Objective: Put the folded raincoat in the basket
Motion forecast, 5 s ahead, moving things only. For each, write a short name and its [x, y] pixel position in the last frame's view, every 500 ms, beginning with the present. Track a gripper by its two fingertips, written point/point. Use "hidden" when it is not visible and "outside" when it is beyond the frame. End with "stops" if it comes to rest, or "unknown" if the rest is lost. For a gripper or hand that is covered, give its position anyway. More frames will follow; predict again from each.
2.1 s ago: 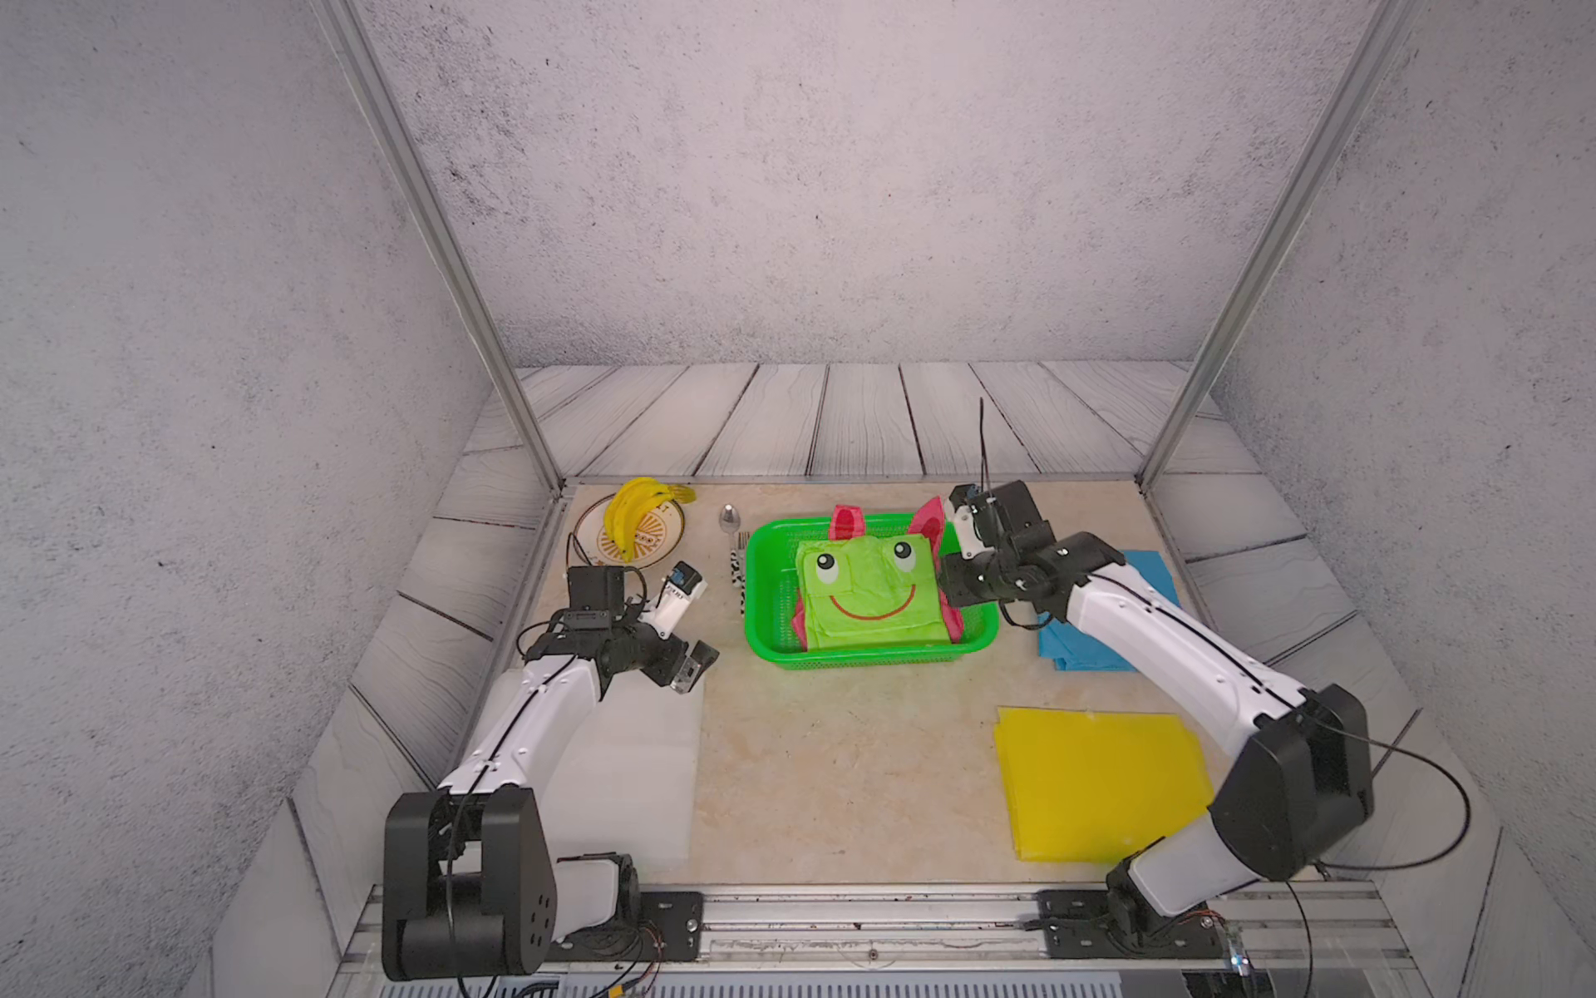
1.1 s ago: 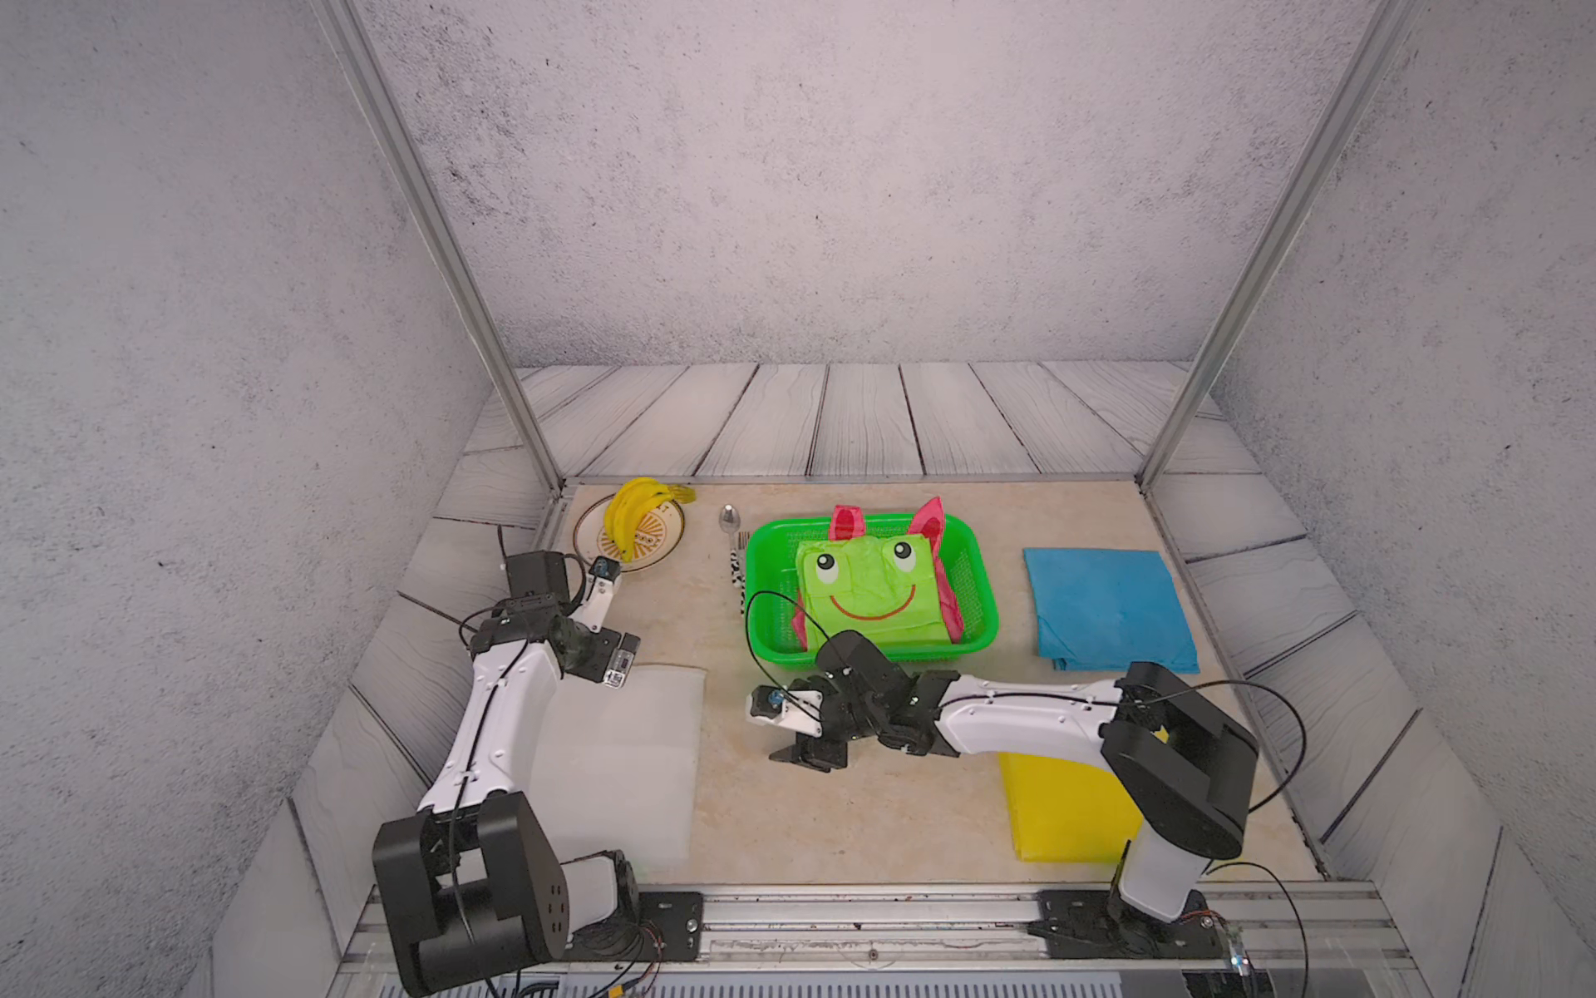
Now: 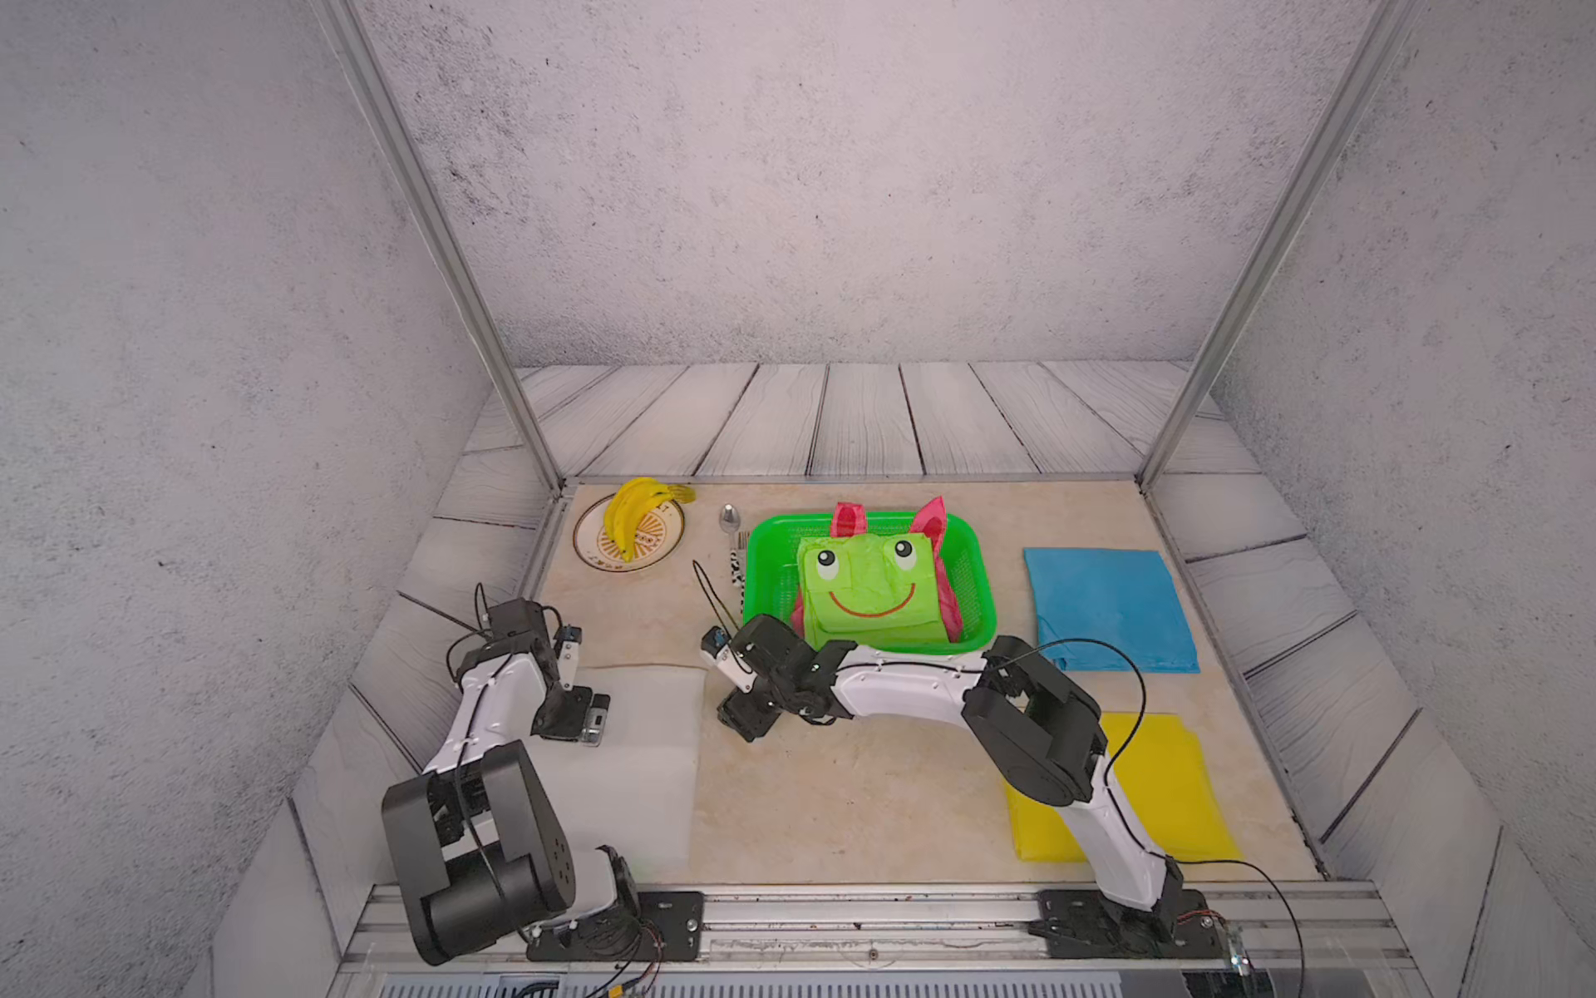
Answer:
white folded raincoat: [594, 766] [594, 766] [596, 768] [628, 771] [730, 776] [808, 773] [807, 773] [801, 773] [794, 773] [806, 781] [821, 788]
robot's left gripper: [523, 728]/[592, 734] [521, 743]/[589, 752] [529, 741]/[595, 749] [555, 684]/[618, 692] [629, 673]/[679, 694] [670, 695]/[714, 713] [704, 701]/[741, 704] [703, 674]/[735, 680] [698, 601]/[720, 649] [782, 623]/[772, 691] [848, 662]/[816, 723]
robot's right gripper: [718, 720]/[745, 688] [677, 704]/[709, 681] [677, 700]/[681, 699] [726, 698]/[727, 698] [851, 724]/[852, 723] [907, 711]/[908, 710] [904, 703]/[905, 702] [892, 693]/[893, 692] [877, 695]/[878, 694] [870, 687]/[870, 686] [900, 706]/[900, 704]

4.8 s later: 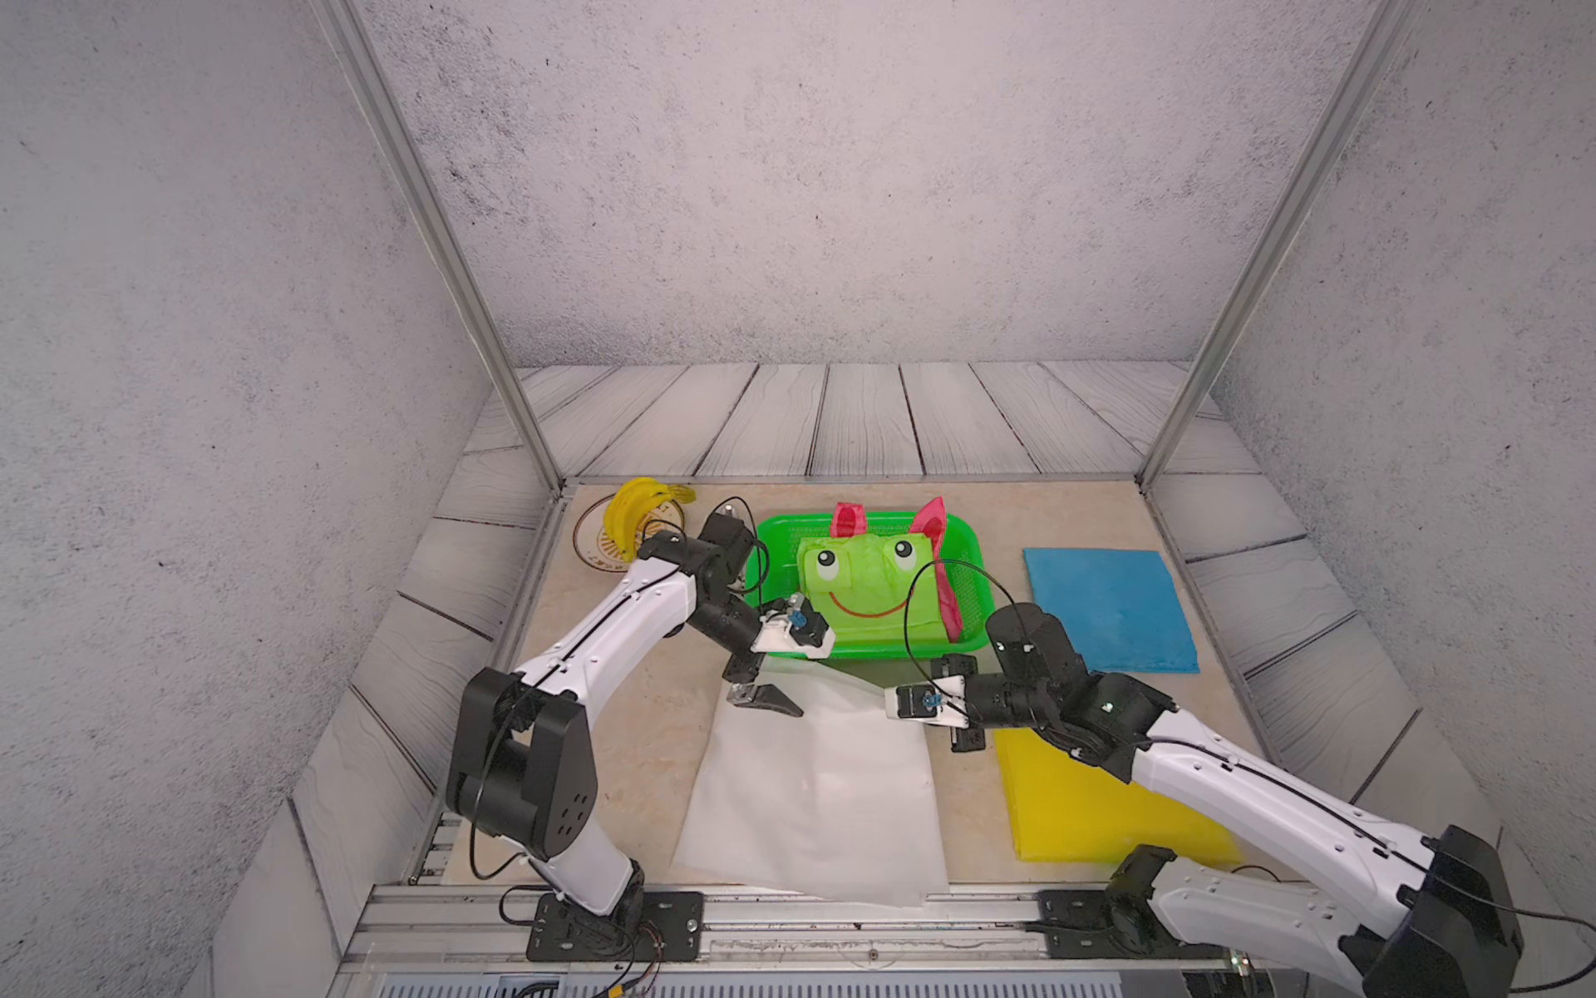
white folded raincoat: [815, 786] [829, 792] [836, 795] [825, 788] [812, 775] [801, 764] [800, 772] [786, 792] [809, 777] [861, 762] [913, 746]
robot's left gripper: [825, 647]/[800, 713] [849, 688]/[818, 732] [831, 716]/[830, 717] [813, 688]/[812, 690] [777, 663]/[777, 664] [784, 684]/[783, 687] [797, 671]/[781, 721] [803, 662]/[786, 721] [797, 625]/[783, 691] [784, 571]/[770, 650] [783, 573]/[771, 654]
robot's right gripper: [890, 705]/[890, 704] [906, 708]/[906, 706] [914, 711]/[914, 710] [906, 721]/[917, 674] [889, 718]/[918, 668] [878, 744]/[903, 711] [870, 761]/[885, 745] [874, 792]/[886, 784] [876, 753]/[877, 752] [897, 696]/[898, 693] [939, 706]/[939, 703]

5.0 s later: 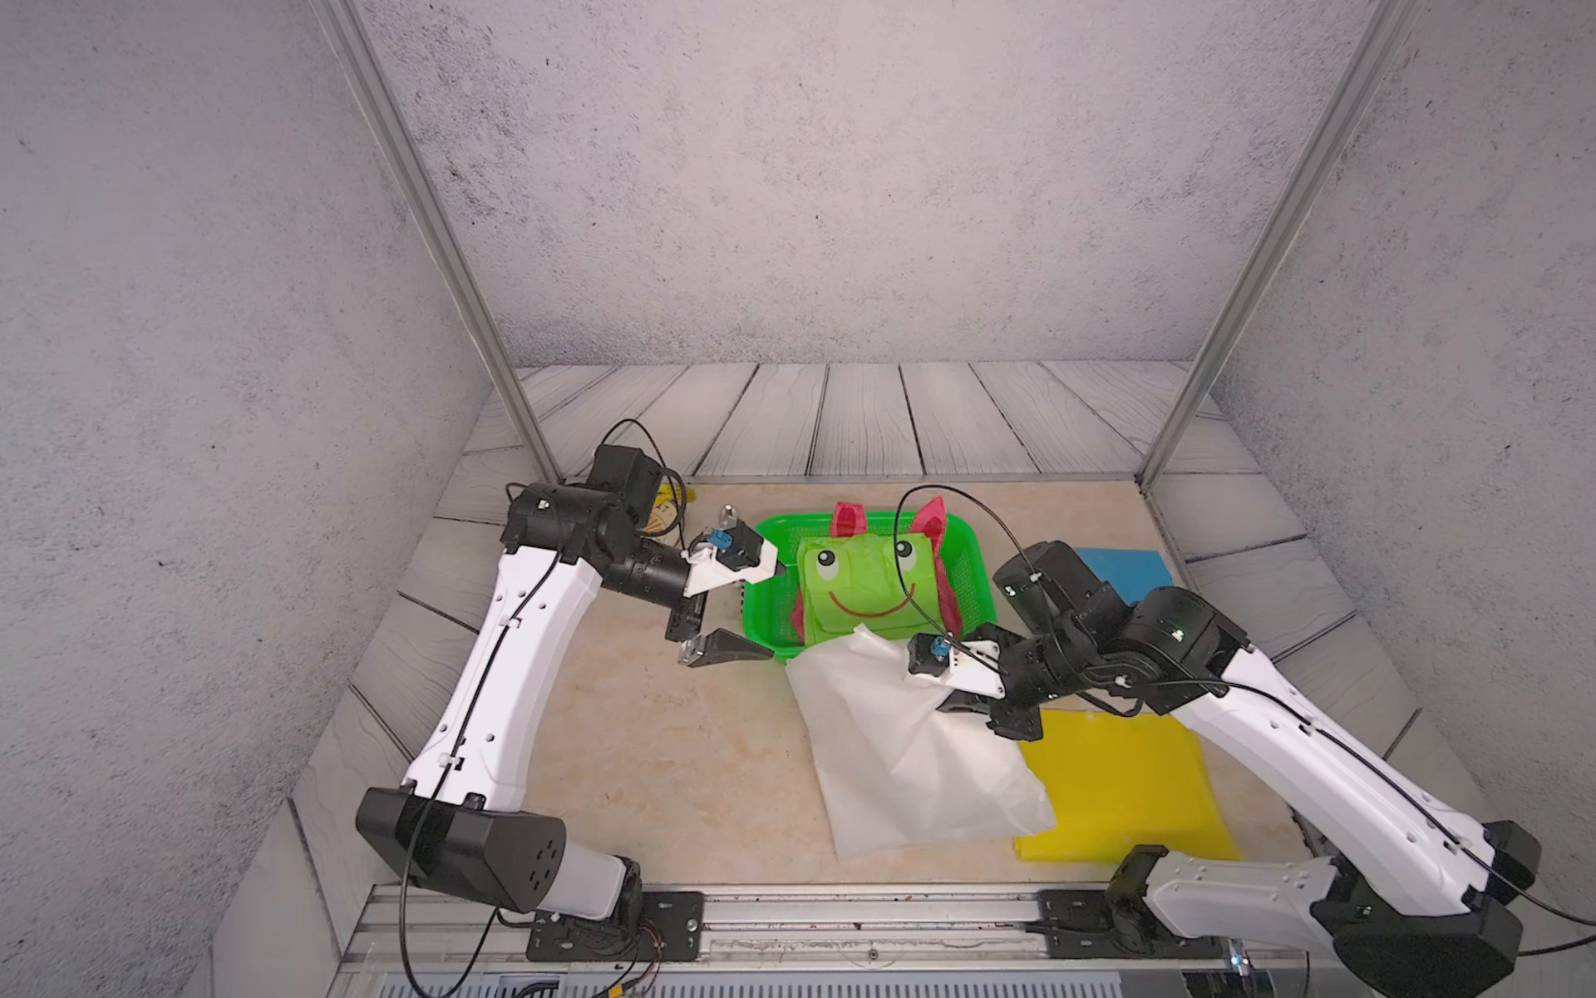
white folded raincoat: [913, 746] [924, 743] [933, 740] [936, 734] [940, 731] [930, 739] [878, 696] [854, 643] [832, 628] [819, 625] [799, 639]
robot's left gripper: [783, 573]/[771, 654] [866, 626]/[836, 699] [874, 682]/[840, 750] [868, 665]/[855, 733] [899, 650]/[896, 705] [900, 690]/[900, 692] [846, 645]/[846, 647] [796, 602]/[797, 603] [785, 593]/[786, 594] [772, 591]/[773, 592] [730, 603]/[741, 615]
robot's right gripper: [939, 706]/[939, 703] [990, 719]/[989, 715] [989, 702]/[989, 699] [987, 674]/[987, 671] [985, 680]/[985, 677] [988, 687]/[988, 683] [972, 709]/[979, 658] [946, 658]/[978, 618] [925, 645]/[944, 630] [901, 645]/[908, 618] [875, 644]/[877, 639]

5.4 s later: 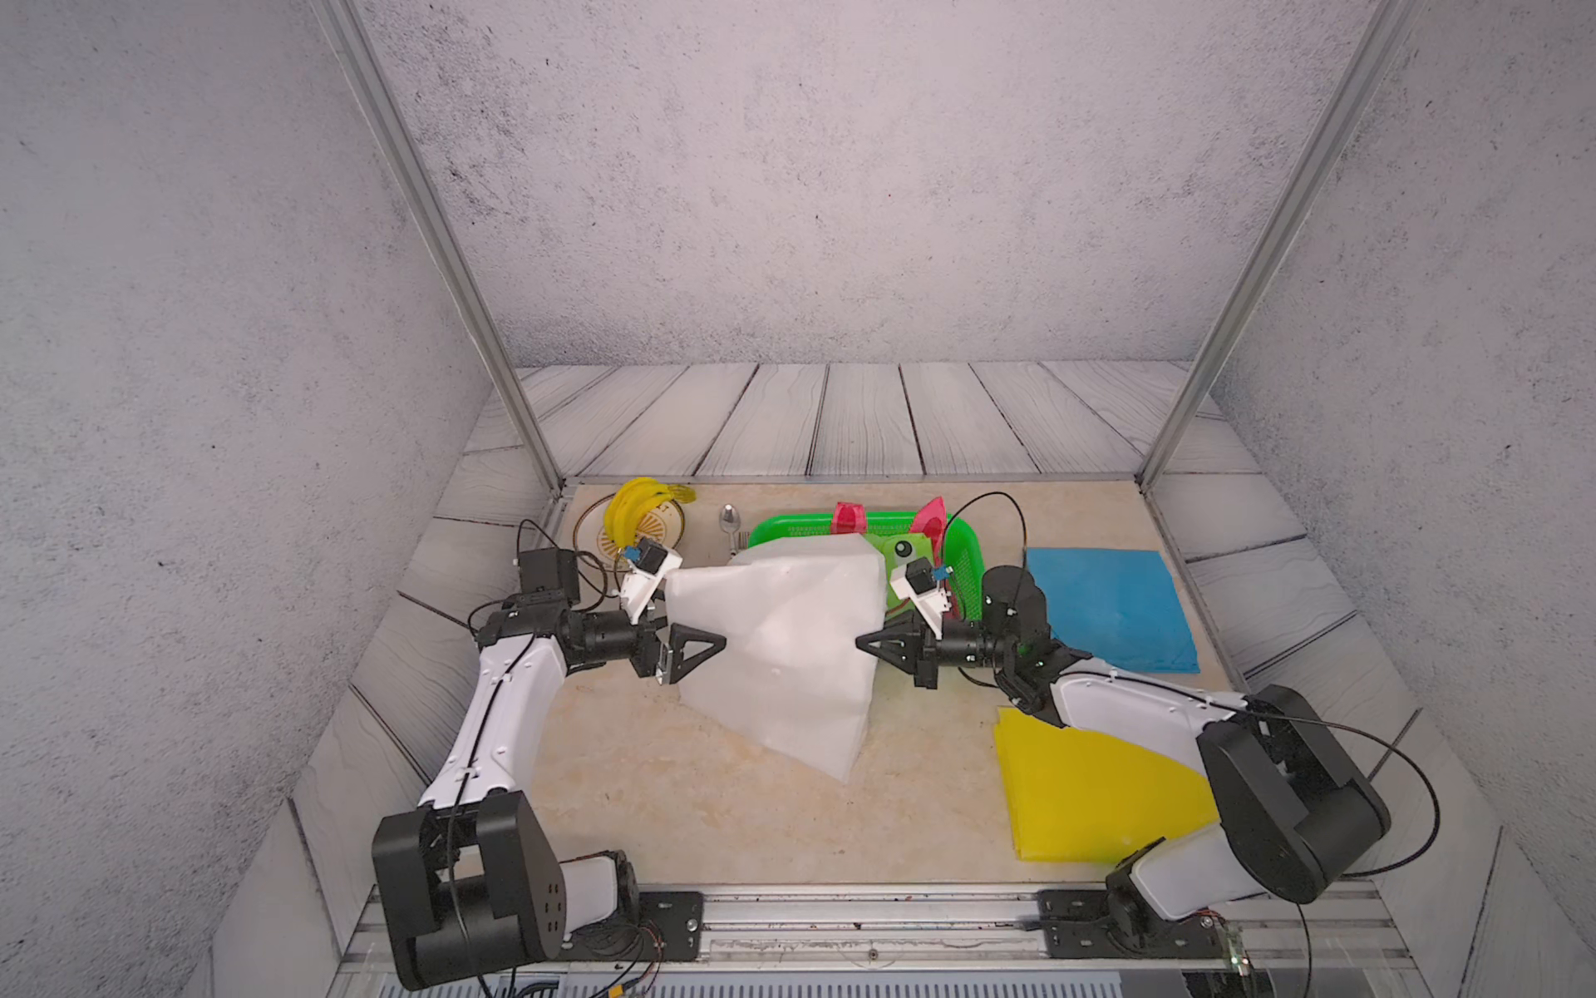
white folded raincoat: [783, 651] [776, 660] [786, 664] [793, 666] [795, 674] [788, 686] [778, 681] [778, 691] [793, 691] [803, 699] [806, 709]
robot's left gripper: [697, 608]/[724, 641] [644, 600]/[672, 649] [646, 579]/[673, 648] [728, 551]/[728, 635] [800, 592]/[782, 665] [798, 647]/[791, 668] [784, 649]/[783, 653] [787, 654]/[786, 658] [799, 650]/[798, 654] [800, 661]/[798, 666] [801, 668]/[799, 672]
robot's right gripper: [856, 643]/[856, 641] [848, 662]/[848, 659] [864, 663]/[864, 660] [866, 672]/[866, 669] [867, 672]/[867, 668] [869, 671]/[869, 668] [869, 697]/[875, 643] [863, 697]/[876, 627] [861, 698]/[860, 617] [876, 696]/[875, 612] [885, 686]/[873, 594]

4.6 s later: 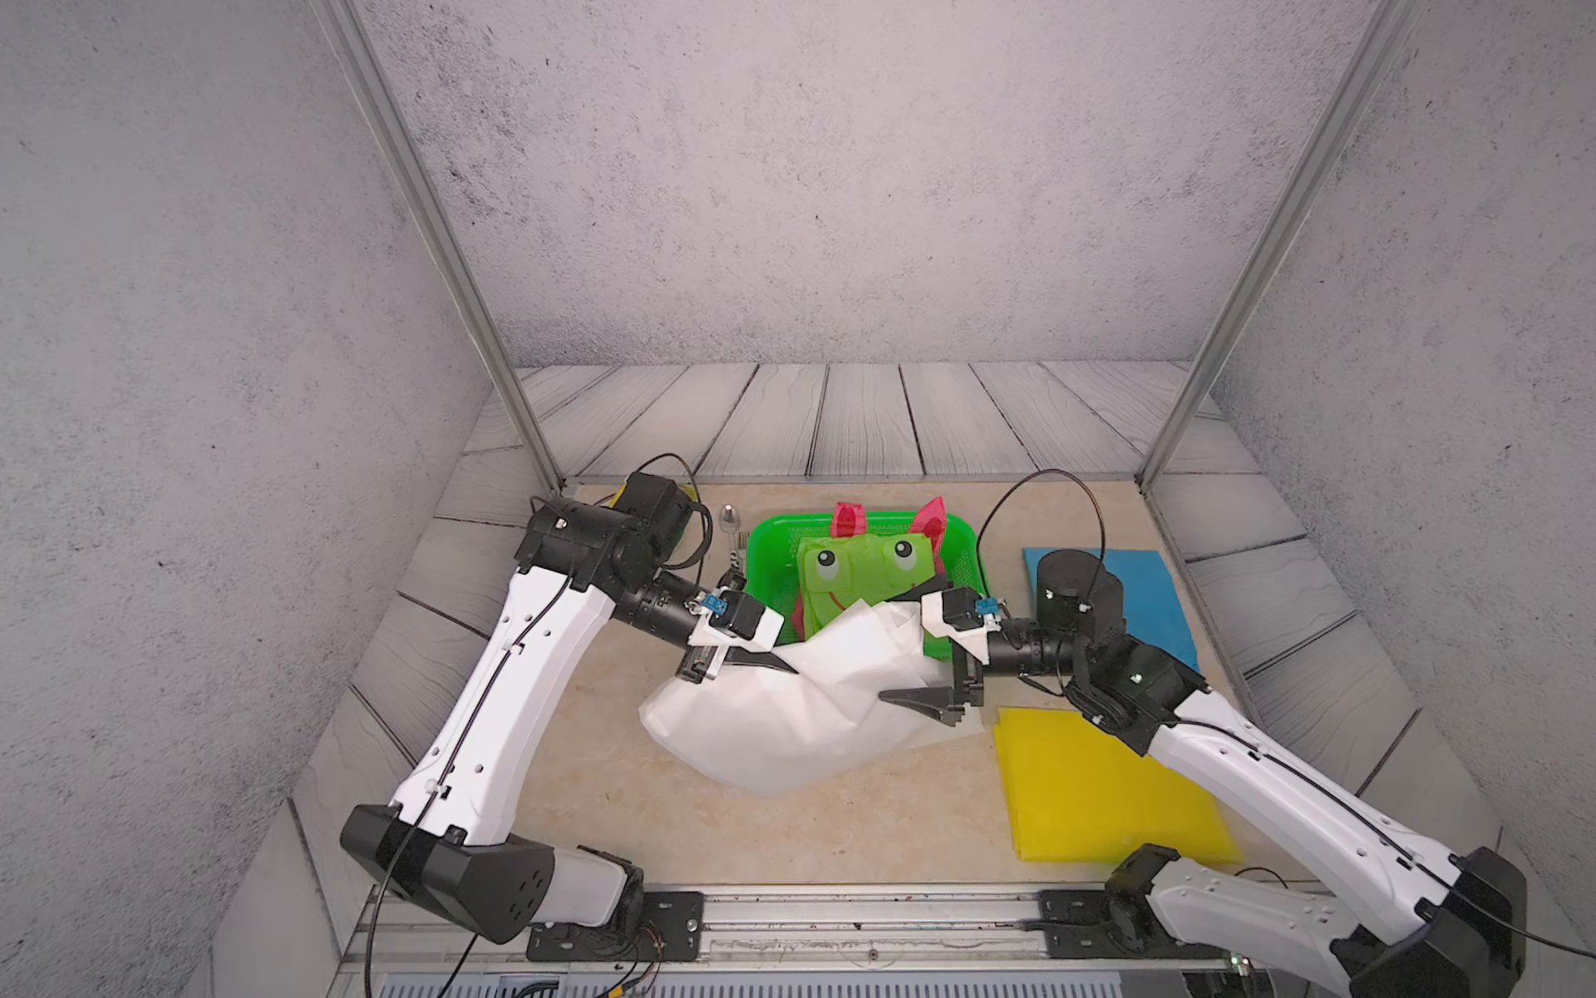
white folded raincoat: [806, 701] [806, 711] [803, 704] [823, 649] [848, 629] [883, 652] [892, 666] [881, 653] [823, 576] [828, 564] [814, 553]
robot's left gripper: [800, 665]/[799, 669] [802, 668]/[800, 672] [813, 627]/[795, 683] [767, 564]/[771, 630] [771, 558]/[778, 629] [862, 577]/[859, 647] [888, 623]/[885, 655] [889, 610]/[889, 613] [812, 526]/[812, 529] [813, 502]/[813, 503] [786, 536]/[787, 535]
robot's right gripper: [880, 692]/[881, 607] [876, 691]/[857, 604] [853, 665]/[852, 663] [872, 625]/[872, 623] [889, 603]/[889, 601] [916, 629]/[916, 627] [924, 649]/[925, 647] [939, 669]/[963, 608] [936, 647]/[964, 600] [943, 634]/[973, 588] [967, 629]/[1010, 599]

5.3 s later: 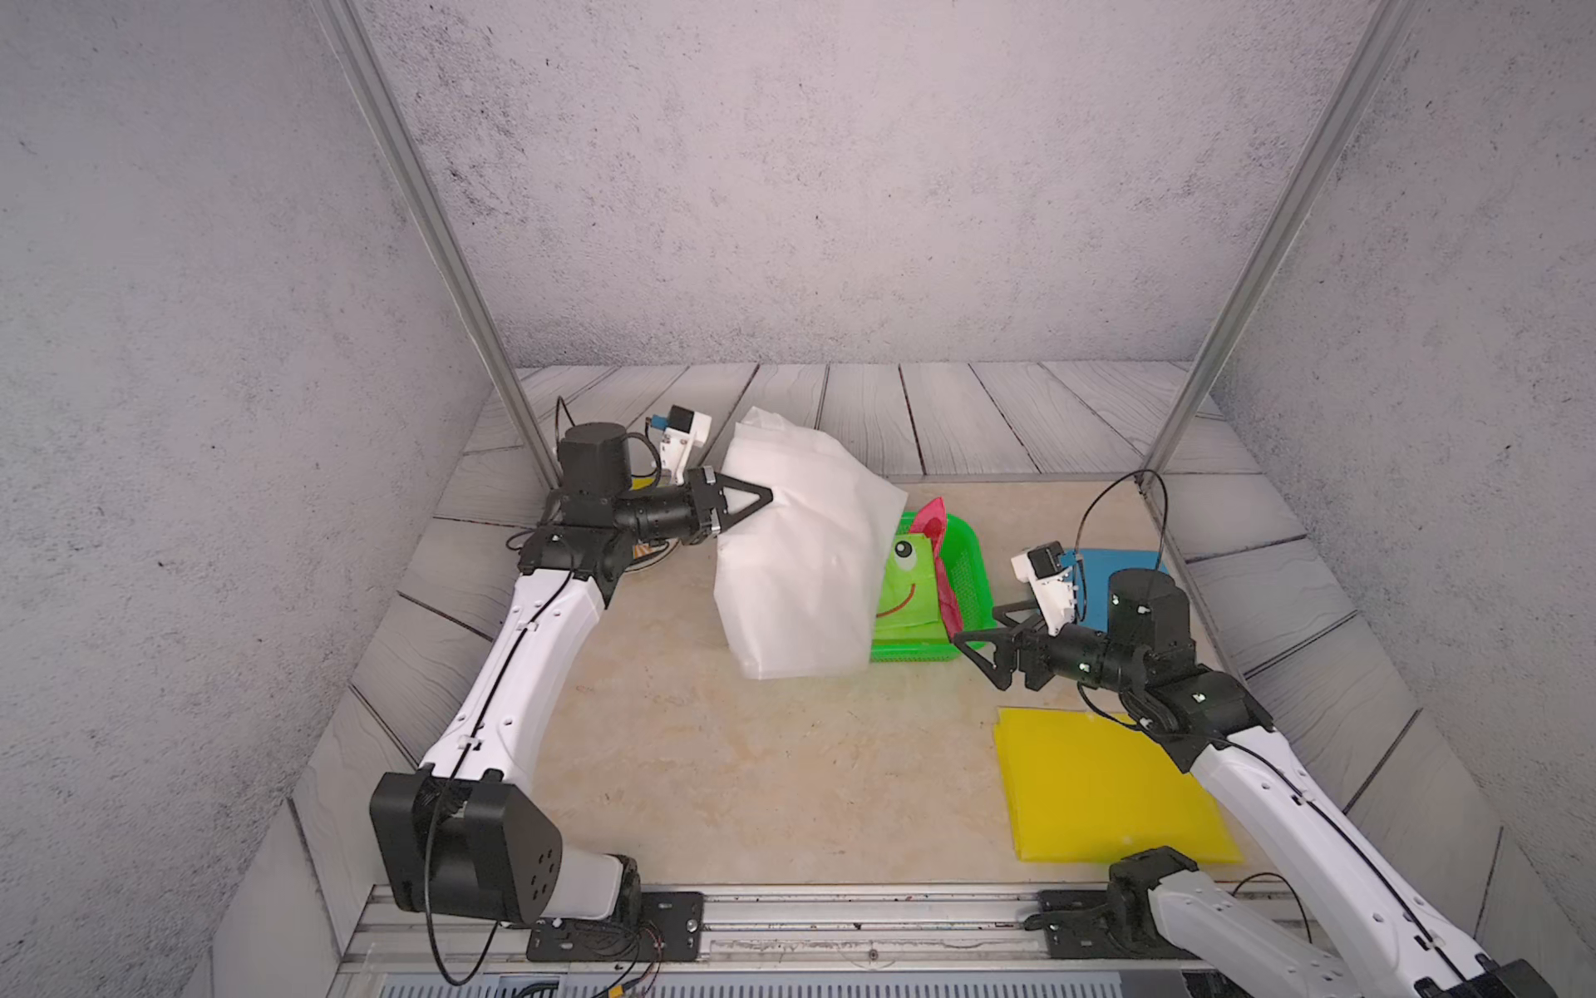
white folded raincoat: [806, 546] [850, 487] [924, 502] [998, 518] [1033, 531] [978, 544] [902, 587] [843, 651] [784, 715] [757, 731] [753, 719]
robot's left gripper: [769, 494]/[769, 493] [849, 432]/[849, 432] [889, 426]/[891, 426] [1011, 453]/[1012, 453] [1062, 497]/[1063, 497] [1004, 498]/[1005, 499] [889, 498]/[891, 500] [875, 573]/[876, 575] [787, 692]/[787, 696] [795, 694]/[794, 697] [797, 681]/[796, 684]
robot's right gripper: [955, 637]/[992, 613] [958, 622]/[1000, 592] [986, 557]/[1004, 560] [1081, 548]/[1127, 570] [1099, 567]/[1158, 588] [1075, 572]/[1120, 581] [1021, 590]/[1058, 606] [976, 644]/[1003, 615] [959, 720]/[969, 637] [913, 755]/[907, 664] [860, 767]/[864, 677]

